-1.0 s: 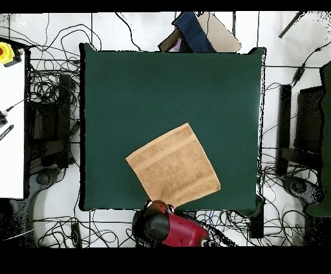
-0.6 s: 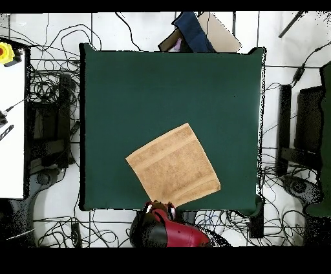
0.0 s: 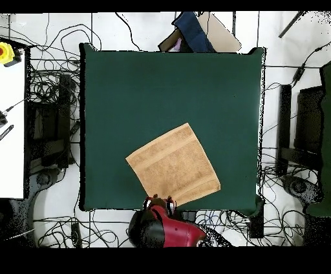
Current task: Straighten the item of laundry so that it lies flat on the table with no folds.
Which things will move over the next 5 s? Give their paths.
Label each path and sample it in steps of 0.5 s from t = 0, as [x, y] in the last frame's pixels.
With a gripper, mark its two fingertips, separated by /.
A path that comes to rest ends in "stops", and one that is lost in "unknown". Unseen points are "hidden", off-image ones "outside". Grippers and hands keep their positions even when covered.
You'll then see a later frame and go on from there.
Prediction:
gripper: [157, 195]/[167, 196] [158, 185]/[167, 186] [164, 180]/[172, 182] [163, 175]/[172, 176] [164, 167]/[172, 169] [164, 166]/[172, 167] stops

